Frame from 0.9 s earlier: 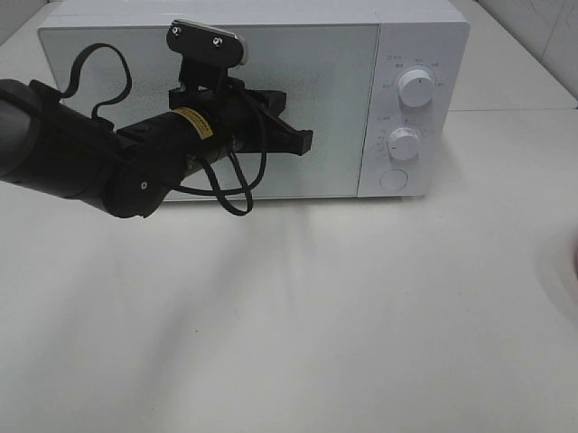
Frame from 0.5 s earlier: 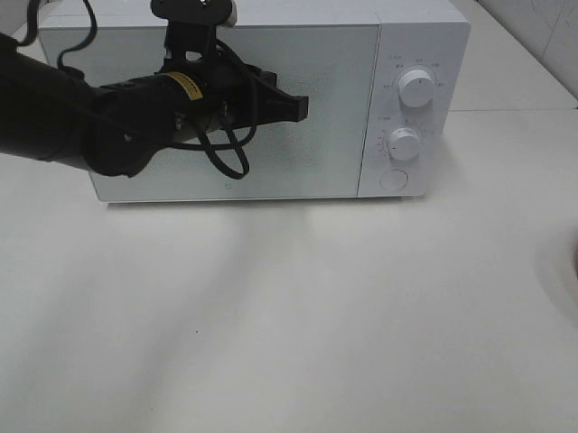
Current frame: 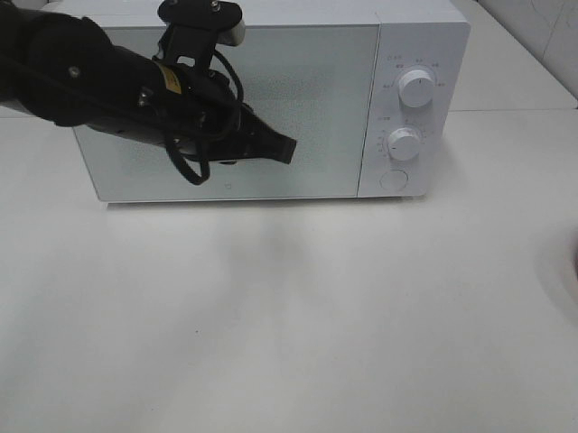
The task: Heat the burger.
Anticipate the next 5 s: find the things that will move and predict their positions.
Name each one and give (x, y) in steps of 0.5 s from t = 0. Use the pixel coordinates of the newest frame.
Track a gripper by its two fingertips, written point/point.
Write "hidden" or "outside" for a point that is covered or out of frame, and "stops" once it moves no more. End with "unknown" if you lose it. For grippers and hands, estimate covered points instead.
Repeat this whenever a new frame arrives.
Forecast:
black robot gripper: (292, 152)/(259, 143) (221, 188)/(201, 210) outside outside outside outside outside outside outside outside outside

